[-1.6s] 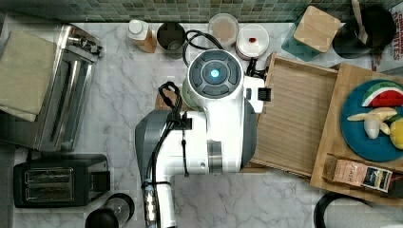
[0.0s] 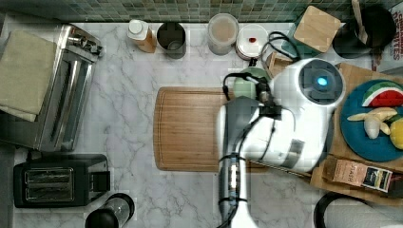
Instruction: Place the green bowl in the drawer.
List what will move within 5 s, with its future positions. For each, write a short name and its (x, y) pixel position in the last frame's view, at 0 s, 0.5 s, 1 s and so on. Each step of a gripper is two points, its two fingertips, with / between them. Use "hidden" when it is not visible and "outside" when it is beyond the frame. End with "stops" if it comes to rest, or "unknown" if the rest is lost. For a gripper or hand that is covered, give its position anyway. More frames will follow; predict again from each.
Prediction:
green bowl: (253, 88) (298, 95) (311, 96) (309, 95) (305, 100) (296, 111) (290, 120) stops
gripper: (265, 108)/(263, 102) (308, 121)/(309, 115) (303, 118)/(305, 112) (305, 112)/(307, 106) (301, 118)/(302, 113) (292, 129)/(294, 124) (287, 136)/(288, 131) (291, 142)/(296, 125) (288, 144)/(296, 120) stops

